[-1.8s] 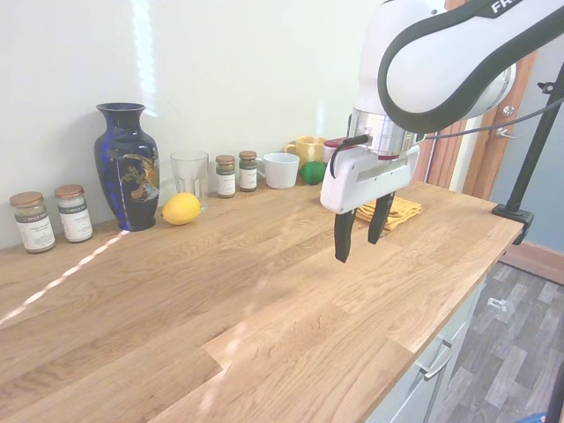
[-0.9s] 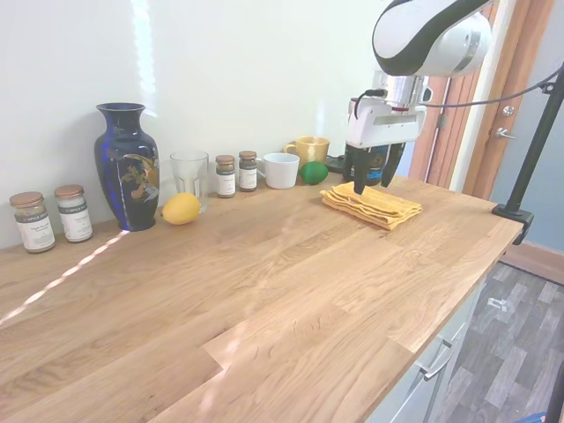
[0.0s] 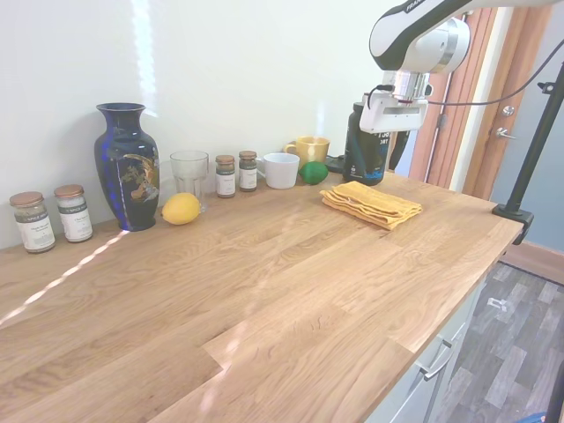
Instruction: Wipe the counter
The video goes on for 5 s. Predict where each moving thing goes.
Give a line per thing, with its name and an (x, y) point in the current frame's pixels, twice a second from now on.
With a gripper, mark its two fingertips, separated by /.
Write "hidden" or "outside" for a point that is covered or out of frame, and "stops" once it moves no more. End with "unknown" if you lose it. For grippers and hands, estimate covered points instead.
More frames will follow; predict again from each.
yellow folded cloth: (371, 205) (371, 205) (371, 205) (371, 205) (371, 205) (370, 205) (370, 205) (359, 208) (332, 218) (290, 236) (249, 256)
robot gripper: (371, 173)/(391, 169) (368, 187)/(388, 183) (365, 201)/(384, 197) (365, 204)/(384, 199) (368, 204)/(383, 198) (369, 203)/(381, 199) (370, 202)/(378, 200) (361, 206)/(366, 204) (335, 215)/(340, 213) (294, 233)/(300, 231) (253, 253)/(260, 249)

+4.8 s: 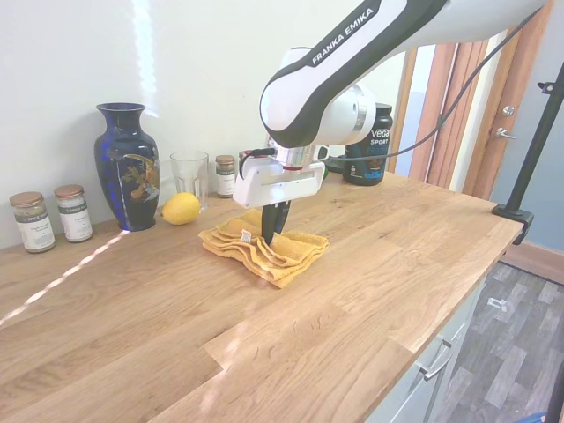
yellow folded cloth: (264, 248) (227, 269) (189, 299) (173, 316) (189, 300) (267, 256) (327, 229) (368, 216) (382, 213) (397, 210) (401, 210)
robot gripper: (268, 245)/(275, 241) (231, 265)/(239, 261) (195, 292)/(203, 286) (179, 306)/(188, 300) (196, 293)/(204, 287) (270, 251)/(277, 247) (329, 225)/(335, 223) (369, 212)/(375, 210) (384, 209)/(389, 208) (398, 207)/(403, 205) (402, 206)/(407, 204)

